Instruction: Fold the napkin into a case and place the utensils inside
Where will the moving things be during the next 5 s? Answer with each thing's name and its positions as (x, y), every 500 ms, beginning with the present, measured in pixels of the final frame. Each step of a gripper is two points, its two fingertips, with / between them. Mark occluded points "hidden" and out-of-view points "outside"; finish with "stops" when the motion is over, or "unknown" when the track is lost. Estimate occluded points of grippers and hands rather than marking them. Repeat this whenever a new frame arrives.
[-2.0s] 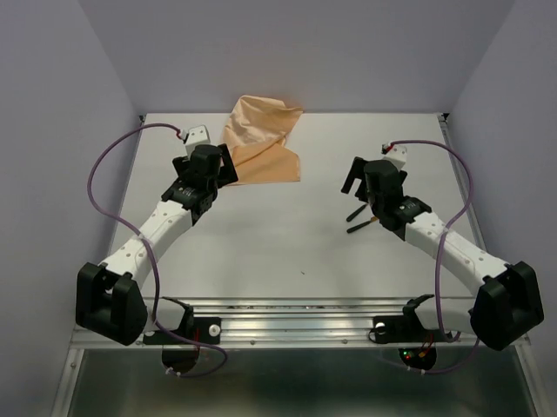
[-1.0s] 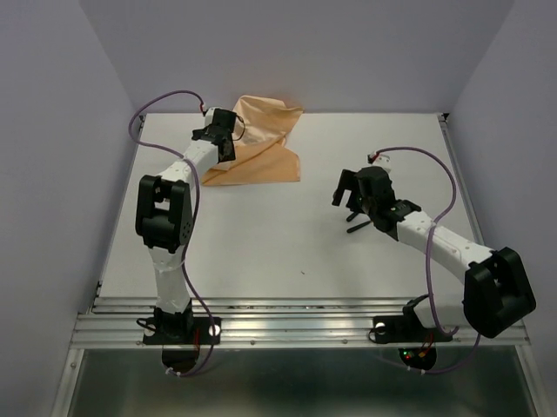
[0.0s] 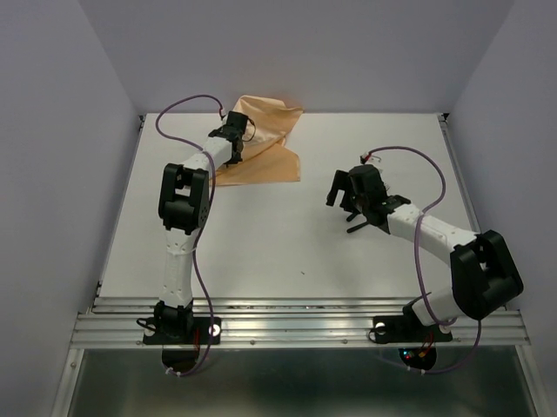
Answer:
peach cloth napkin: (259, 146) (258, 146) (256, 146) (257, 147) (266, 133) (261, 135) (259, 143) (259, 164) (260, 168) (260, 172) (259, 111)
robot's left gripper: (224, 163)/(226, 163) (222, 160)/(222, 160) (224, 159)/(224, 159) (222, 150)/(222, 150) (197, 106)/(197, 106) (167, 65)/(167, 65) (132, 85)/(132, 85) (150, 106)/(150, 106) (182, 146)/(182, 146) (183, 131)/(183, 131) (145, 76)/(145, 76)
robot's right gripper: (330, 195)/(357, 202) (310, 183)/(335, 188) (290, 172)/(308, 174) (298, 171)/(298, 171) (336, 105)/(336, 105) (374, 85)/(374, 85) (418, 88)/(418, 88) (376, 103)/(376, 103) (328, 125)/(328, 125) (326, 110)/(326, 110) (376, 64)/(376, 64)

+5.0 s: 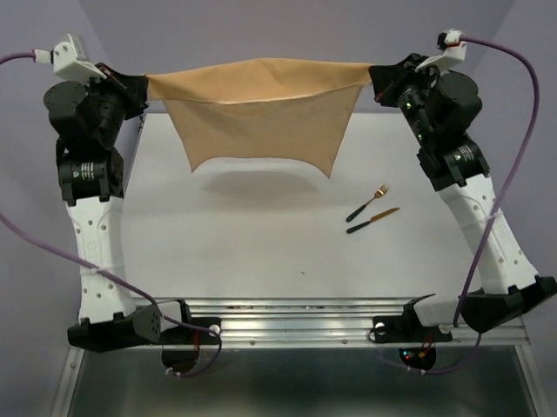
peach cloth napkin: (259, 111) (263, 129) (260, 160) (257, 192) (257, 199) (259, 197) (260, 207) (260, 211) stops
robot's left gripper: (144, 76)/(144, 76) (101, 82)/(101, 82) (151, 114)/(151, 114) (180, 154)/(180, 154) (184, 140)/(184, 140) (184, 157)/(184, 157) (183, 183)/(183, 183) (183, 199)/(183, 199) (177, 199)/(177, 199) (179, 203)/(179, 203) (181, 211)/(181, 211)
robot's right gripper: (376, 64)/(376, 64) (438, 72)/(438, 72) (377, 98)/(377, 98) (331, 146)/(331, 146) (327, 124)/(327, 124) (330, 150)/(330, 150) (336, 185)/(336, 185) (338, 203)/(338, 203) (333, 205)/(333, 205) (335, 214)/(335, 214) (336, 215)/(336, 215)

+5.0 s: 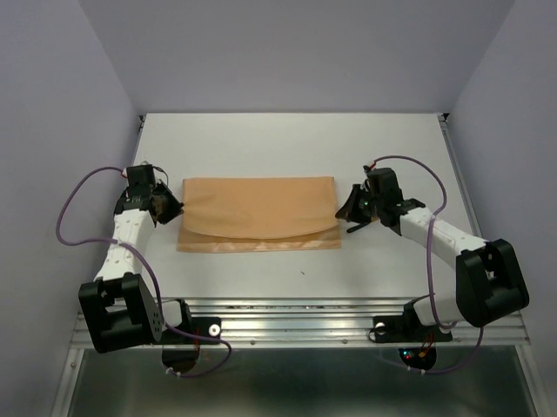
robot's left gripper: (181, 211)/(181, 211) (180, 216)/(180, 216) (180, 218)/(180, 218) (176, 219)/(176, 219) (174, 220)/(174, 220) (174, 220)/(174, 220) (166, 219)/(182, 205) (185, 195)/(192, 189) (193, 203)/(199, 198) (209, 204)/(218, 198) (188, 182)/(199, 175)
robot's right gripper: (336, 215)/(336, 215) (336, 225)/(336, 225) (335, 228)/(335, 228) (335, 227)/(335, 227) (334, 227)/(334, 227) (333, 233)/(333, 233) (326, 224)/(344, 229) (317, 188)/(320, 189) (327, 185)/(329, 186) (335, 182)/(337, 183) (330, 179)/(332, 180)

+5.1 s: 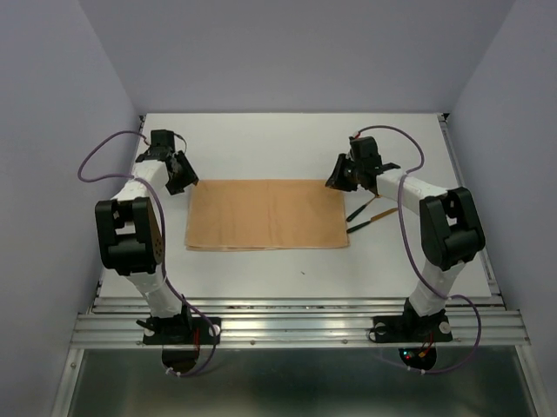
robot's left gripper: (185, 190)/(196, 184) (182, 231)/(193, 223) (187, 243)/(191, 240) (186, 236)/(186, 236) (187, 235)/(187, 235) (187, 235)/(187, 235) (188, 235)/(188, 235) (186, 231)/(186, 231) (185, 229)/(185, 229) (183, 241)/(194, 231) (210, 184)/(220, 177)
robot's right gripper: (326, 185)/(329, 186) (324, 195)/(327, 195) (325, 198)/(328, 199) (326, 198)/(329, 199) (334, 228)/(342, 230) (339, 241)/(349, 244) (342, 243)/(346, 244) (344, 235)/(344, 235) (347, 229)/(347, 229) (339, 228)/(355, 233) (313, 179)/(324, 182)

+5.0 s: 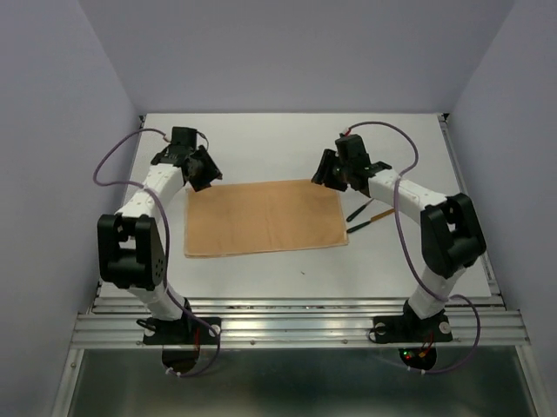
peach cloth napkin: (265, 217) (265, 217) (265, 217) (268, 216) (269, 217) (271, 216) (274, 214) (275, 213) (277, 212) stops
robot's left gripper: (210, 184)/(220, 177) (240, 175)/(248, 171) (241, 182)/(248, 177) (246, 175)/(254, 172) (254, 182)/(261, 179) (243, 183)/(250, 180) (218, 183)/(225, 179) (205, 184)/(212, 180) (206, 186)/(212, 181) (195, 178)/(207, 171) (199, 212)/(212, 205)
robot's right gripper: (313, 179)/(324, 182) (291, 178)/(294, 179) (295, 179)/(297, 180) (286, 172)/(289, 173) (271, 186)/(274, 186) (305, 181)/(308, 182) (336, 180)/(339, 182) (338, 180)/(341, 181) (351, 181)/(354, 183) stops

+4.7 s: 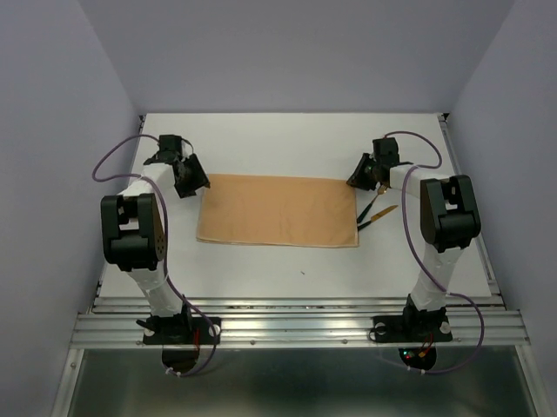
peach cloth napkin: (279, 211) (279, 211) (279, 211) (273, 210) (274, 209) (281, 209) (284, 212) (288, 211) stops
robot's left gripper: (196, 194)/(209, 187) (202, 212)/(212, 207) (207, 209)/(207, 209) (201, 198)/(201, 198) (209, 188)/(209, 188) (235, 178)/(235, 178) (277, 181)/(277, 181) (304, 186)/(304, 186) (313, 190)/(313, 190) (315, 190)/(315, 190) (316, 193)/(316, 193)
robot's right gripper: (348, 182)/(351, 184) (347, 182)/(350, 184) (346, 183)/(349, 185) (350, 183)/(356, 186) (340, 203)/(346, 206) (336, 209)/(336, 209) (326, 205)/(326, 205) (322, 205)/(322, 205) stops

